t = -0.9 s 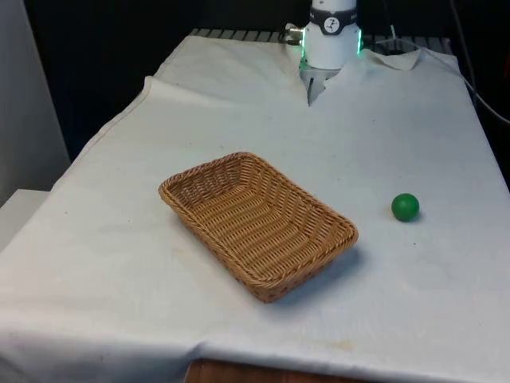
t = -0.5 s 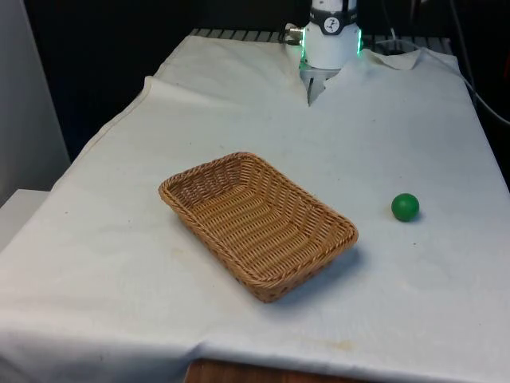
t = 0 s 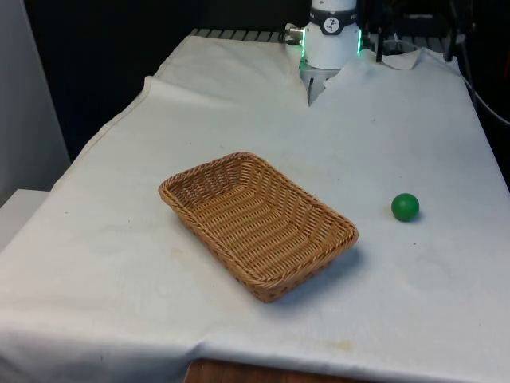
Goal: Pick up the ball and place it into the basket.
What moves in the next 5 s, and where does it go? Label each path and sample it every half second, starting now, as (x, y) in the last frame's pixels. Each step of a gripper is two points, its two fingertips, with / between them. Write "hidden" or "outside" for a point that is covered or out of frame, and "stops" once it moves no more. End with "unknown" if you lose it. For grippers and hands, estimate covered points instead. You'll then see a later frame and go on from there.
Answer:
green ball: (405, 207) (405, 207) (405, 207) (405, 207) (405, 207) (404, 207) (403, 207) (411, 184) (420, 154) (427, 121) (416, 104)
black gripper: (379, 61)/(448, 61) (401, 96)/(468, 97) (394, 136)/(458, 139) (386, 172)/(449, 176) (380, 191)/(440, 195) (381, 204)/(429, 208) (388, 208)/(421, 211) (396, 185)/(429, 188) (405, 157)/(438, 158) (411, 123)/(445, 123) (399, 105)/(434, 106)

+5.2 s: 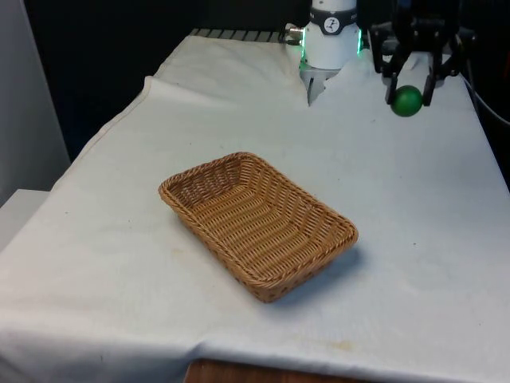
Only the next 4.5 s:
green ball: (406, 101) (368, 128) (328, 150) (291, 175) (268, 201) (264, 207) (262, 213) (264, 213) (269, 211) (275, 208)
black gripper: (390, 102)/(426, 104) (351, 130)/(386, 132) (311, 151)/(346, 155) (274, 175)/(308, 179) (251, 201)/(284, 207) (247, 207)/(280, 213) (237, 194)/(299, 204) (255, 176)/(319, 184) (285, 143)/(351, 151) (307, 101)/(374, 108)

